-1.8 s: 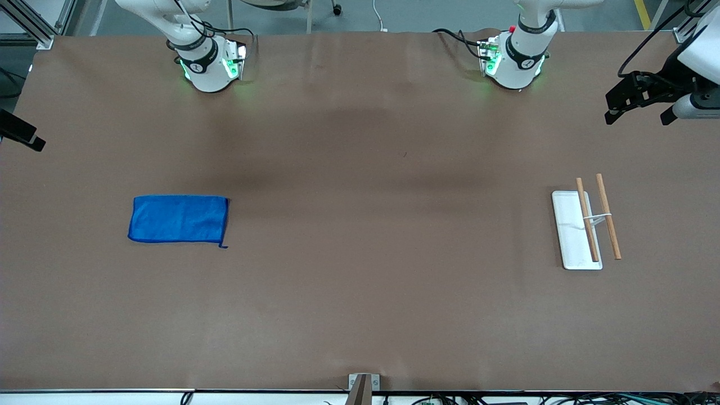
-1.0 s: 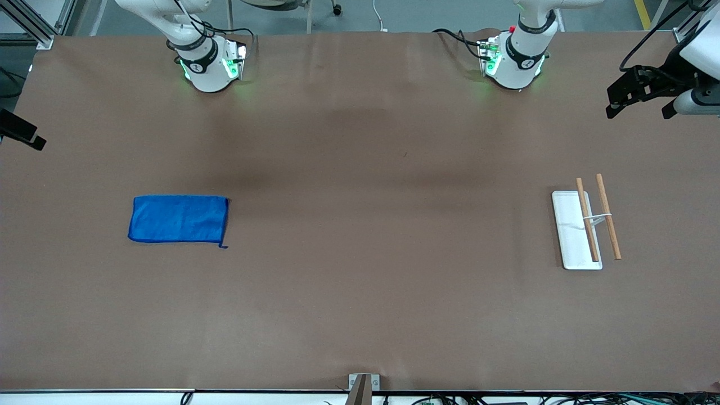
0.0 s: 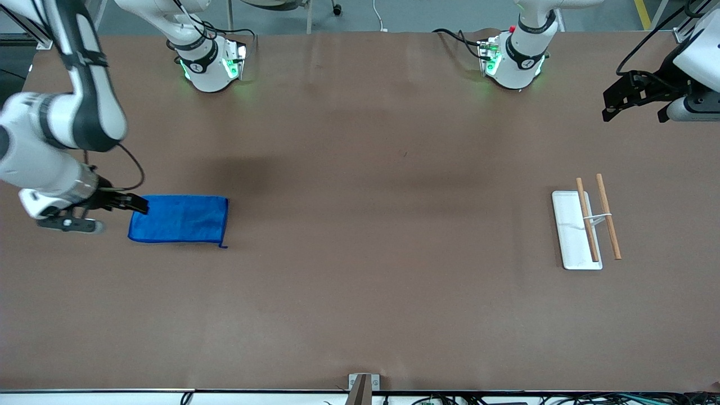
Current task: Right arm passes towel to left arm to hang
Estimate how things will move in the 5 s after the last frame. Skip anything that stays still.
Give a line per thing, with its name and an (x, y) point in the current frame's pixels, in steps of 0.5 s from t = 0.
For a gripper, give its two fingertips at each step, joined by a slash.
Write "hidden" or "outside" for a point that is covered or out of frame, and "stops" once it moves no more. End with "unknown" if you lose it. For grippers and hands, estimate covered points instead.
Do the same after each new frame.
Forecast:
blue towel: (179, 219) (179, 219) (179, 219) (179, 219) (179, 219) (179, 220) (182, 220) (189, 218) (240, 209) (326, 187) (407, 153)
robot's left gripper: (606, 118)/(657, 118) (602, 123)/(653, 124) (604, 123)/(654, 124) (605, 123)/(656, 124) (602, 123)/(653, 124) (603, 123)/(654, 125) (602, 126)/(652, 127) (601, 127)/(652, 128) (596, 129)/(640, 133) (590, 143)/(617, 152) (576, 156)/(568, 170)
robot's right gripper: (110, 204)/(143, 208) (144, 212)/(174, 212) (153, 214)/(182, 214) (155, 215)/(183, 214) (159, 216)/(182, 215) (162, 217)/(178, 217) (170, 216)/(172, 216) (166, 211)/(168, 211) (216, 208)/(218, 207) (314, 185)/(316, 184) (410, 138)/(411, 137)

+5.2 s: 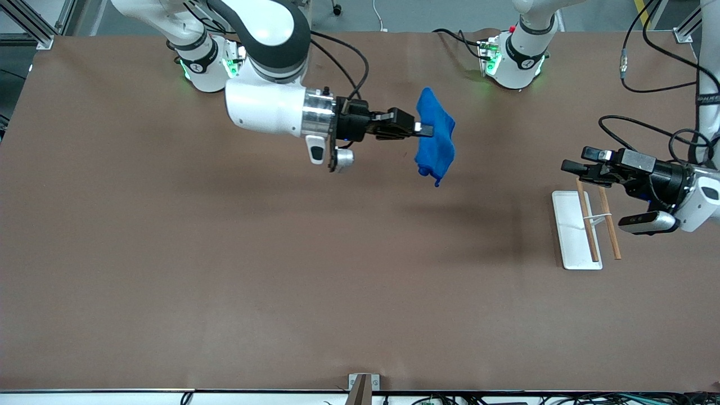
blue towel: (435, 135) (454, 130) (453, 130) (453, 130) (453, 130) (454, 131) (469, 144) (495, 166) (521, 188) (537, 199) (551, 207)
robot's left gripper: (582, 151)/(562, 163) (548, 142)/(526, 151) (516, 147)/(498, 152) (484, 154)/(469, 159) (479, 154)/(464, 158) (470, 149)/(457, 153) (465, 151)/(464, 152) (484, 158)/(483, 158) (532, 165)/(531, 164) (546, 178)/(546, 177) (582, 190)/(582, 190)
robot's right gripper: (429, 131)/(430, 131) (449, 128)/(450, 128) (450, 128)/(451, 128) (450, 128)/(451, 128) (450, 128)/(451, 128) (450, 128)/(451, 128) (450, 128)/(451, 128) (449, 129)/(451, 128) (406, 161)/(417, 158) (314, 202)/(332, 197) (217, 223)/(244, 218)

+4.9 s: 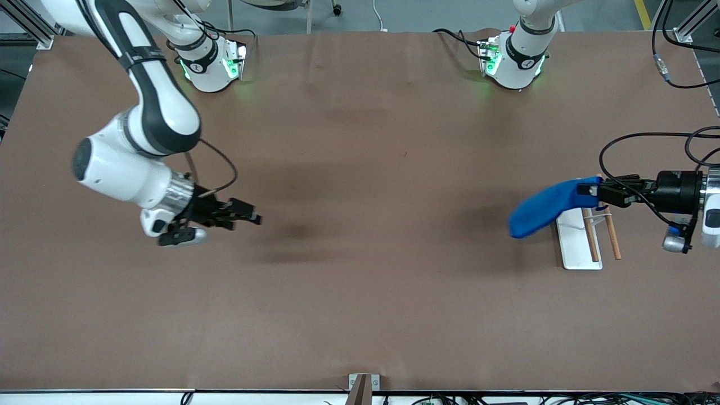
blue towel: (549, 207) (565, 209) (589, 214) (600, 217) (606, 221) (608, 222) (594, 222) stops
robot's left gripper: (578, 188)/(578, 188) (600, 197)/(601, 196) (618, 200)/(619, 199) (643, 209)/(644, 208) (656, 220)/(657, 219) (658, 227)/(662, 225) (669, 231)/(697, 224) (698, 236)/outside (694, 214)/outside (681, 161)/outside (646, 149)/(701, 150)
robot's right gripper: (230, 222)/(255, 217) (140, 224)/(173, 222) (72, 188)/(115, 189) outside/(37, 162) outside/(39, 147) outside/(26, 140) stops

